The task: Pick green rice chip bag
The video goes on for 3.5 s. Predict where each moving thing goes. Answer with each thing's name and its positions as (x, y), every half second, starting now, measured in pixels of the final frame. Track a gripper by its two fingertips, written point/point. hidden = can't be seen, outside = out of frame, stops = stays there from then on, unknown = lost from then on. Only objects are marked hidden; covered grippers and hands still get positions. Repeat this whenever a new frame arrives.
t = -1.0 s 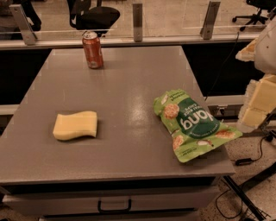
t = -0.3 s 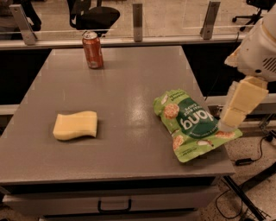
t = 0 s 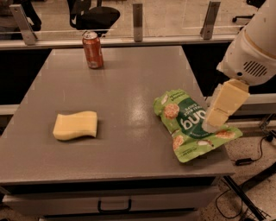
green rice chip bag: (193, 126) (193, 126) (193, 126) (193, 126) (192, 126) (191, 124) (190, 122) (192, 107)
robot gripper: (208, 130)/(217, 69) (192, 139)/(207, 82) (186, 146)/(201, 92) (183, 149)/(196, 99) (182, 145)/(192, 106) (183, 138)/(188, 117) (182, 131)/(185, 121) (187, 114)/(189, 104)

